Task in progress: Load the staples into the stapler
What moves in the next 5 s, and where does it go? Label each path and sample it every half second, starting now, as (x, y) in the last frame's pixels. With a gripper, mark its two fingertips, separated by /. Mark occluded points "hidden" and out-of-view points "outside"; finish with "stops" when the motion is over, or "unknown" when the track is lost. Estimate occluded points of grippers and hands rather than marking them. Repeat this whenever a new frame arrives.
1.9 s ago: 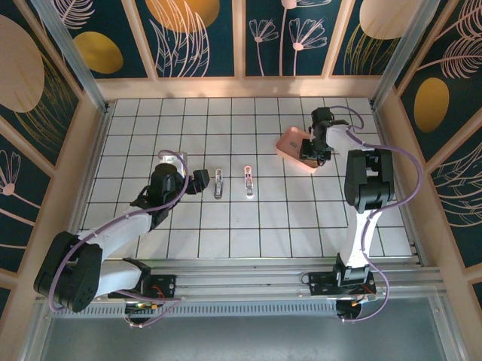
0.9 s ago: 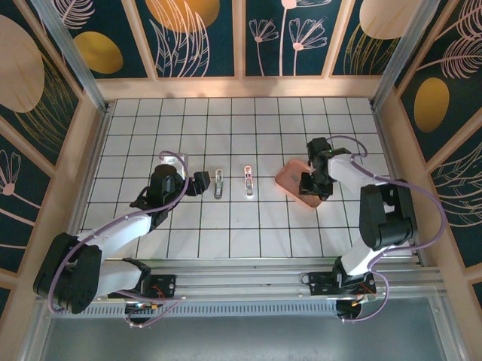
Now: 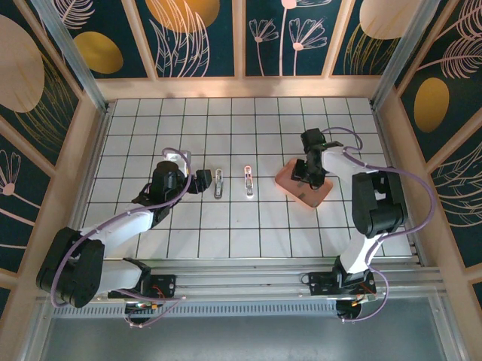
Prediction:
staple strip: (300, 184) (300, 183) (299, 183) hidden hidden hidden hidden hidden hidden (274, 220) (273, 222)
robot's left gripper: (190, 170)/(208, 171) (190, 170)/(209, 171) (190, 169)/(209, 170) (191, 167)/(209, 168) (191, 167)/(210, 167) (191, 167)/(209, 168) (191, 167)/(209, 168) (186, 169)/(206, 170) (180, 180)/(200, 177) (175, 183)/(196, 179) (176, 184)/(196, 180)
robot's right gripper: (296, 179)/(307, 182) (295, 182)/(306, 185) (298, 182)/(305, 184) (298, 181)/(305, 183) (299, 177)/(306, 179) (299, 178)/(305, 179) (300, 178)/(305, 179) (302, 175)/(305, 175) (281, 186)/(284, 186) (271, 215)/(275, 215) (268, 217)/(276, 215)

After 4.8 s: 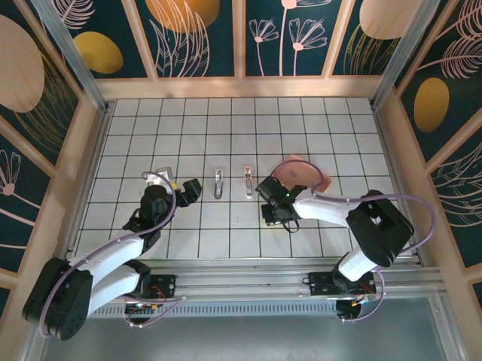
robot's left gripper: (176, 183)/(196, 179) (176, 185)/(196, 181) (176, 185)/(197, 181) (176, 184)/(197, 180) (176, 183)/(196, 179) (172, 180)/(193, 176) (170, 184)/(192, 179) (164, 185)/(188, 181) (162, 185)/(187, 183) stops
robot's right gripper: (270, 217)/(275, 217) (270, 214)/(278, 214) (269, 217)/(277, 216) (269, 217)/(276, 217) (270, 218)/(276, 217) (272, 214)/(276, 214) (265, 195)/(268, 195) (252, 185)/(255, 185) stops

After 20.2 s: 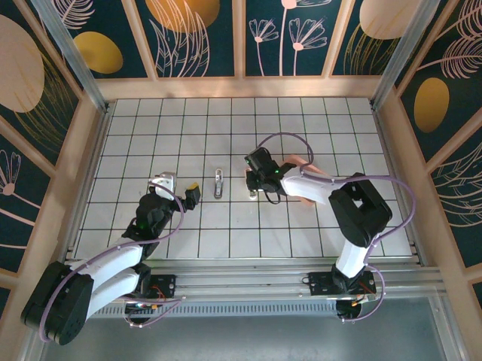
robot's left gripper: (171, 179)/(195, 183) (171, 179)/(195, 183) (171, 178)/(195, 183) (170, 178)/(195, 182) (170, 178)/(195, 182) (171, 178)/(195, 182) (171, 178)/(195, 182) (172, 178)/(196, 182) (181, 178)/(202, 180) (184, 174)/(206, 177) (183, 173)/(204, 176)
robot's right gripper: (252, 181)/(258, 180) (253, 186)/(257, 186) (252, 186)/(256, 186) (250, 185)/(255, 184) (251, 187)/(255, 187) (252, 188)/(255, 187) (254, 189)/(256, 188) (254, 187)/(258, 187) (264, 176)/(270, 176) (299, 176)/(307, 176) (294, 172)/(302, 172)

